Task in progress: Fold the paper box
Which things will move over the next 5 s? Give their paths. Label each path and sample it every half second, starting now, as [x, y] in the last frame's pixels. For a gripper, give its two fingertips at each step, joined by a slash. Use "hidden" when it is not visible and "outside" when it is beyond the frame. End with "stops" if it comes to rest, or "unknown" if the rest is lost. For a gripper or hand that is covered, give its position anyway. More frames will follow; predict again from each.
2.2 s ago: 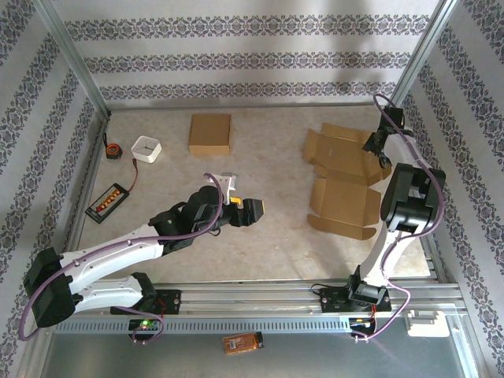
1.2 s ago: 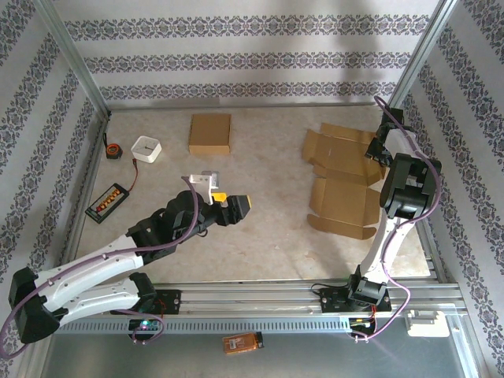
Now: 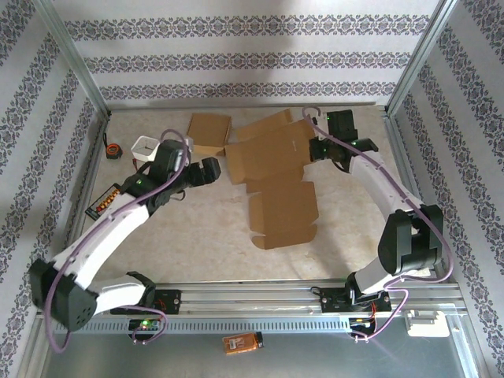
unfolded cardboard box blank: [275, 177] [259, 196] [255, 195] [257, 170] [251, 177] [251, 183] stops
robot's left gripper: [192, 172]/[216, 167] [201, 193]/[221, 188] [215, 184]/[220, 182] [216, 165]/[216, 165] [208, 159]/[208, 159] [211, 164]/[211, 165] [211, 164]/[211, 165] [183, 155]/[192, 149] [204, 161]/[207, 156] [215, 155]/[216, 152] [243, 159]/[244, 156]
robot's right gripper: [316, 145]/[317, 145] [292, 160]/[292, 160] [288, 159]/[289, 159] [286, 152]/[304, 146] [273, 151]/[284, 129] [263, 134]/[265, 118] [260, 134]/[260, 134] [253, 144]/[253, 144] [252, 148]/[252, 147] stops

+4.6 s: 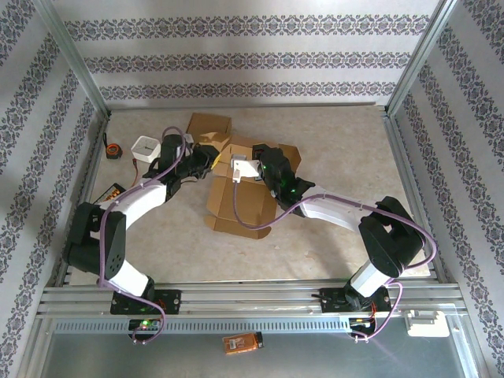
unfolded cardboard box blank: [249, 183] [251, 186] [254, 189] [255, 191] [255, 197] [257, 201] [261, 203] [265, 203] [262, 201] [256, 198] [254, 198]
robot's left gripper: [219, 155]/[220, 153] [244, 159]/[246, 157] [210, 143]/[214, 141] [230, 152]/[232, 151] [218, 170]/[222, 168] [219, 192]/[231, 190] [234, 190]/[241, 190] [248, 191]/[253, 189] [230, 172]/[243, 170] [204, 167]/[221, 169] [215, 166]/[223, 168]
robot's right gripper: [255, 148]/[255, 148] [256, 150]/[256, 149] [256, 151]/[256, 151] [255, 153]/[255, 152] [261, 156]/[261, 155] [263, 158]/[263, 158] [264, 158]/[264, 158] [265, 155]/[265, 155] [265, 155]/[266, 155] [265, 155]/[265, 154] [259, 157]/[259, 156]

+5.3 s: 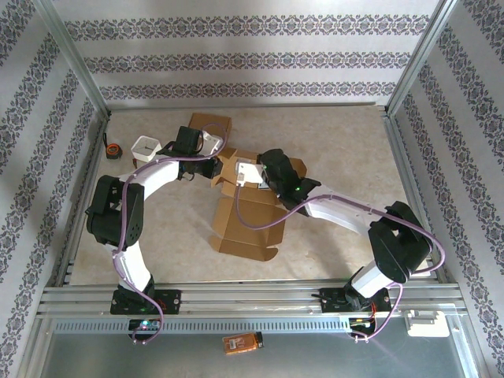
unfolded cardboard box blank: [254, 201] [243, 201] [247, 203] [248, 206] [247, 208] [247, 210] [246, 211] [245, 211] [244, 211] [239, 208] [232, 203]
robot's left gripper: [220, 167]/[222, 168] [225, 164]/[225, 165] [230, 166]/[231, 166] [231, 167]/[231, 167] [229, 174]/[230, 174] [234, 187]/[241, 189] [220, 166]/[238, 176] [206, 179]/[219, 194] [226, 178]/[231, 188] [235, 181]/[238, 189] [240, 179]/[240, 179]
robot's right gripper: [258, 161]/[258, 160] [253, 174]/[268, 150] [269, 150]/[281, 152] [260, 171]/[271, 173] [253, 172]/[263, 172] [253, 178]/[262, 177] [253, 178]/[262, 176] [252, 179]/[262, 177] [252, 178]/[262, 176] [251, 177]/[260, 176] [250, 173]/[259, 174]

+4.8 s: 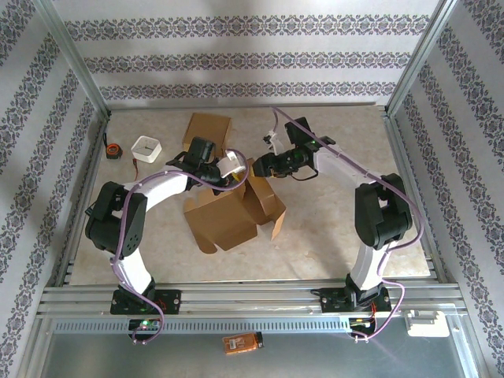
unfolded cardboard box blank: [235, 205] [229, 200] [224, 197] [220, 196] [216, 196] [228, 204] [239, 212] [245, 213] [248, 215] [249, 220] [253, 218]
robot's left gripper: [238, 180]/[239, 182] [239, 171]/[243, 179] [236, 158]/[247, 181] [254, 171]/[256, 182] [249, 167]/[252, 172] [238, 172]/[242, 175] [246, 175]/[250, 179] [237, 167]/[252, 180] [190, 151]/[208, 160] [210, 162]/[219, 169] [226, 172]/[231, 179]
robot's right gripper: [251, 174]/[259, 175] [249, 175]/[257, 176] [250, 180]/[257, 180] [249, 180]/[256, 181] [248, 176]/[259, 176] [261, 177]/[280, 172] [253, 188]/[264, 182] [257, 187]/[265, 183] [261, 183]/[268, 179] [257, 190]/[263, 184] [261, 188]/[267, 180]

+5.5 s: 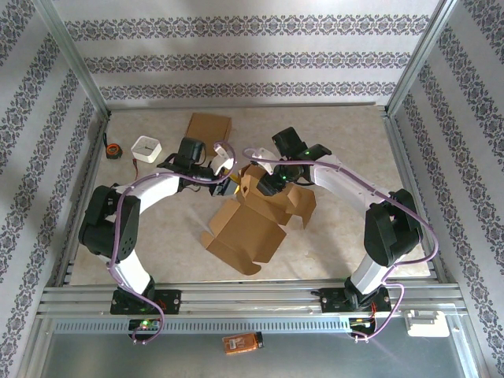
robot's left gripper: [238, 181]/[241, 187] [247, 185]/[250, 192] [247, 188]/[250, 196] [249, 184]/[253, 194] [243, 192]/[248, 203] [248, 186]/[254, 194] [248, 181]/[255, 186] [251, 180]/[252, 181] [251, 179]/[258, 182] [251, 178]/[258, 182] [253, 179]/[255, 179]

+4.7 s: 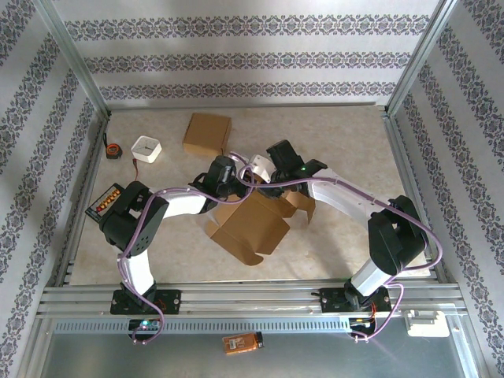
unfolded cardboard box blank: [259, 216] [257, 213] [254, 217] [251, 224] [253, 234] stops
robot's left gripper: [252, 178]/[256, 180] [252, 177]/[253, 177] [243, 178]/[254, 182] [238, 176]/[254, 185] [234, 182]/[250, 195] [237, 183]/[253, 198] [238, 193]/[251, 209] [238, 202]/[247, 212] [241, 195]/[248, 203] [243, 193]/[249, 197] [243, 191]/[244, 192]
robot's right gripper: [261, 189]/[266, 179] [260, 188]/[266, 178] [254, 191]/[260, 181] [253, 194]/[258, 184] [252, 203]/[256, 194] [255, 203]/[259, 194] stops

